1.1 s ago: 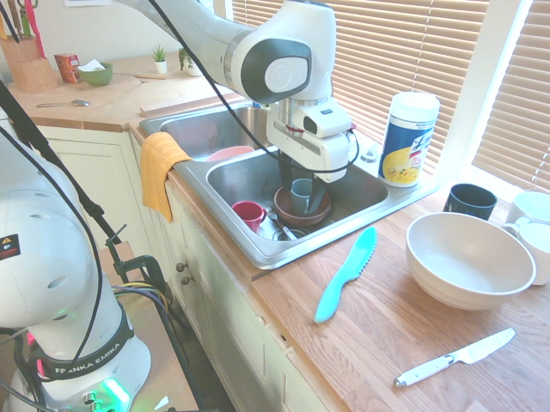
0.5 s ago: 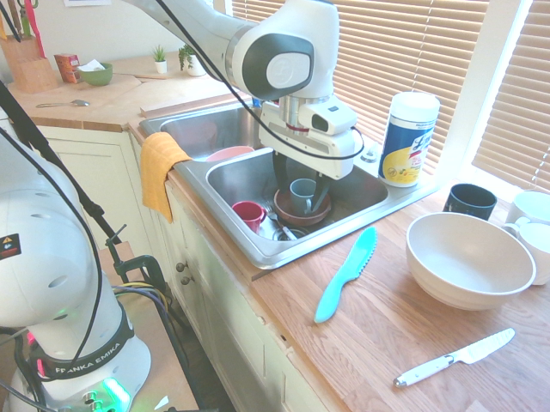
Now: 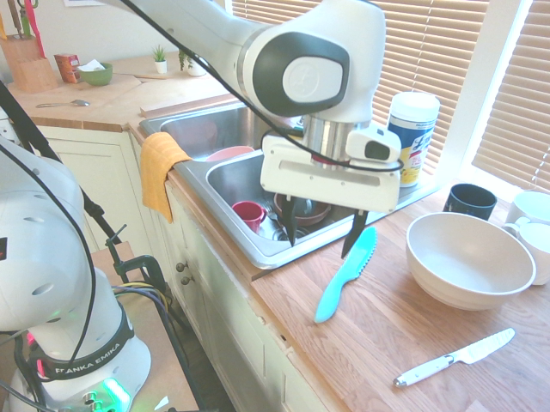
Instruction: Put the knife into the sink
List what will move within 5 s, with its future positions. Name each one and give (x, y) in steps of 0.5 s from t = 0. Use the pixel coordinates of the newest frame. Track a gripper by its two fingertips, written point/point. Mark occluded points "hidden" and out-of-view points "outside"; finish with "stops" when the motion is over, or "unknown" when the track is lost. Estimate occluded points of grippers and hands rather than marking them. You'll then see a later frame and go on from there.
turquoise plastic knife: (346, 274) (346, 274) (346, 274) (346, 274) (346, 274) (345, 274) (345, 275) (345, 276) (357, 250) (345, 225) (323, 200)
gripper: (345, 257)/(298, 247) (352, 296)/(305, 286) (357, 290)/(312, 279) (358, 287)/(315, 276) (359, 287)/(316, 275) (360, 289)/(328, 277) (351, 288)/(333, 280) (345, 286)/(338, 283) (354, 269)/(347, 266) (367, 233)/(360, 230) (335, 185)/(329, 182)

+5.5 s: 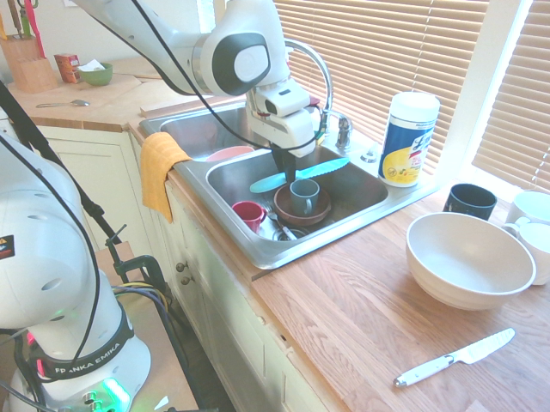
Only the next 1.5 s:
turquoise plastic knife: (300, 174) (296, 195) (303, 222) hidden
gripper: (293, 180)/(290, 178) (284, 198)/(281, 195) (296, 226)/(293, 223) (299, 241)/(297, 238)

